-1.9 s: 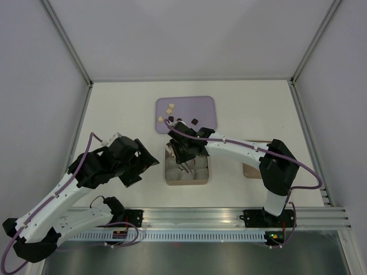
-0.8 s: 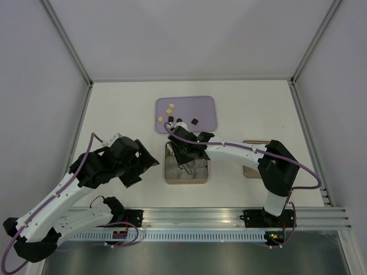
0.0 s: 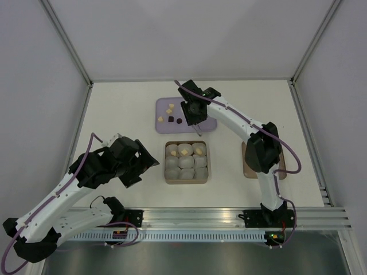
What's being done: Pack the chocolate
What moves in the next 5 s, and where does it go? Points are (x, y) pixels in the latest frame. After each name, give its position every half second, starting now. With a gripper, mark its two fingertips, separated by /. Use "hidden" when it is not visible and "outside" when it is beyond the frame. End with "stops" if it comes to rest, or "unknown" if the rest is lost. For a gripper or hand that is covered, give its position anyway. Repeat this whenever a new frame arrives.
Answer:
metal tongs: (193, 123) (200, 126) (202, 129) (201, 130) (200, 130) (205, 154) (208, 168) (205, 168) (205, 168) (204, 168) (193, 150)
robot's left gripper: (141, 178)/(157, 163) (141, 178)/(157, 162) (141, 178)/(157, 163) (141, 178)/(158, 163) (141, 178)/(158, 163) (143, 183)/(160, 168) (146, 185)/(164, 171) (147, 185)/(166, 172) (148, 186)/(166, 172) stops
robot's right gripper: (190, 124)/(196, 122) (200, 132)/(207, 129) (201, 132)/(209, 129) (200, 133)/(207, 130) (200, 130)/(205, 129) (201, 144)/(206, 142) (209, 172)/(214, 171) (204, 170)/(209, 168) (203, 169)/(207, 167) (204, 172)/(211, 169) (191, 152)/(199, 150)

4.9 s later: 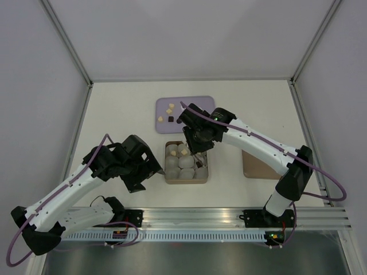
metal tongs: (194, 154) (178, 126) (183, 125) (184, 127) (186, 128) (192, 133) (199, 138) (201, 164) (199, 172) (193, 161) (184, 143)
dark round chocolate: (179, 121) hidden hidden hidden hidden hidden (189, 128) (188, 153) (187, 162) stops
robot's right gripper: (192, 153)/(200, 151) (178, 129)/(186, 127) (186, 131)/(194, 128) (186, 133)/(193, 130) (185, 132)/(191, 130) (185, 125)/(189, 124) (198, 131)/(203, 128) (203, 174)/(208, 171) (198, 174)/(202, 171) (197, 174)/(203, 170) (182, 151)/(189, 147)

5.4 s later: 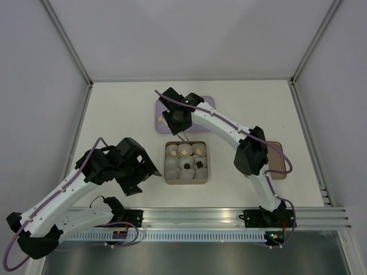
metal tongs: (177, 128) (177, 127) (177, 126) (177, 125) (177, 127) (180, 125) (184, 143) (189, 175) (183, 172) stops
robot's right gripper: (175, 133)/(182, 130) (178, 132)/(185, 128) (177, 128)/(184, 125) (176, 129)/(183, 126) (177, 131)/(183, 128) (179, 129)/(183, 127) (187, 125)/(192, 123) (189, 177)/(193, 173) (182, 175)/(186, 172) stops

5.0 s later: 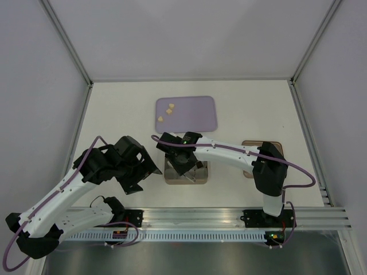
metal tongs: (181, 171) (179, 153) (177, 135) (175, 119) (172, 122) (168, 124) (168, 126) (169, 127) (170, 126) (178, 126) (200, 162)
white rounded chocolate: (161, 119) (161, 119) (161, 119) (161, 119) (161, 119) (161, 119) hidden hidden hidden (168, 117) (184, 150)
robot's left gripper: (143, 188)/(160, 173) (143, 188)/(160, 173) (142, 188)/(160, 173) (140, 191)/(157, 176) (139, 193)/(156, 178) (139, 194)/(156, 179) (138, 196)/(155, 181) (137, 197)/(155, 183) (137, 198)/(155, 183) (139, 194)/(156, 179) (140, 191)/(158, 176)
robot's right gripper: (182, 173)/(186, 170) (178, 172)/(185, 167) (176, 157)/(182, 153) (175, 123)/(182, 120) (168, 126)/(174, 122) (168, 129)/(174, 125) (170, 132)/(175, 128) (169, 130)/(175, 127) (170, 129)/(174, 126) (171, 110)/(175, 108) (199, 157)/(204, 154)

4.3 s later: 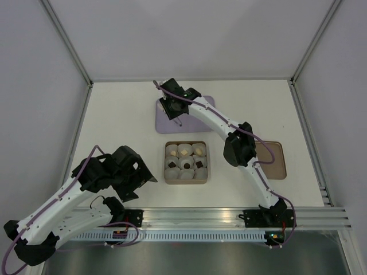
metal tongs: (170, 115) (193, 151) (205, 175) (207, 182) (207, 182) (207, 182) (203, 176) (192, 150) (181, 121) (179, 120) (177, 119)
white rounded chocolate: (162, 107) (179, 139) (191, 165) hidden hidden hidden hidden (198, 174) stops
robot's left gripper: (138, 196)/(156, 181) (140, 192)/(157, 177) (142, 191)/(160, 176) (142, 191)/(159, 175) (141, 191)/(159, 176) (141, 191)/(159, 176) (141, 191)/(159, 176) (141, 191)/(159, 176) (141, 190)/(159, 175) (144, 185)/(163, 171) (146, 182)/(164, 168)
robot's right gripper: (170, 117)/(175, 114) (192, 134)/(197, 131) (207, 184)/(212, 181) (207, 184)/(212, 181) (207, 184)/(212, 182) (207, 184)/(212, 182) (206, 184)/(214, 180) (188, 157)/(195, 153) (177, 123)/(184, 120) stops

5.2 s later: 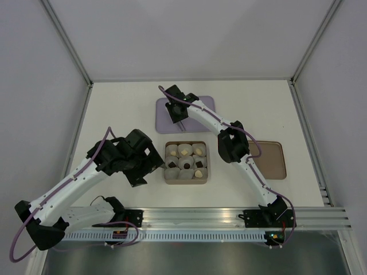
metal tongs: (176, 119) (180, 113) (196, 156) (200, 182) (197, 184) (196, 183) (195, 182) (195, 182) (193, 175) (190, 161) (185, 136)
white square chocolate: hidden hidden (184, 145) (189, 172) (187, 175) (186, 174) hidden hidden hidden hidden (188, 176)
robot's right gripper: (176, 121)/(180, 119) (179, 108)/(184, 106) (197, 164)/(201, 161) (199, 186)/(203, 183) (198, 187)/(202, 184) (193, 185)/(198, 182) (196, 185)/(200, 183) (194, 184)/(198, 181) (193, 183)/(200, 180) (188, 173)/(194, 169) (188, 145)/(195, 142)

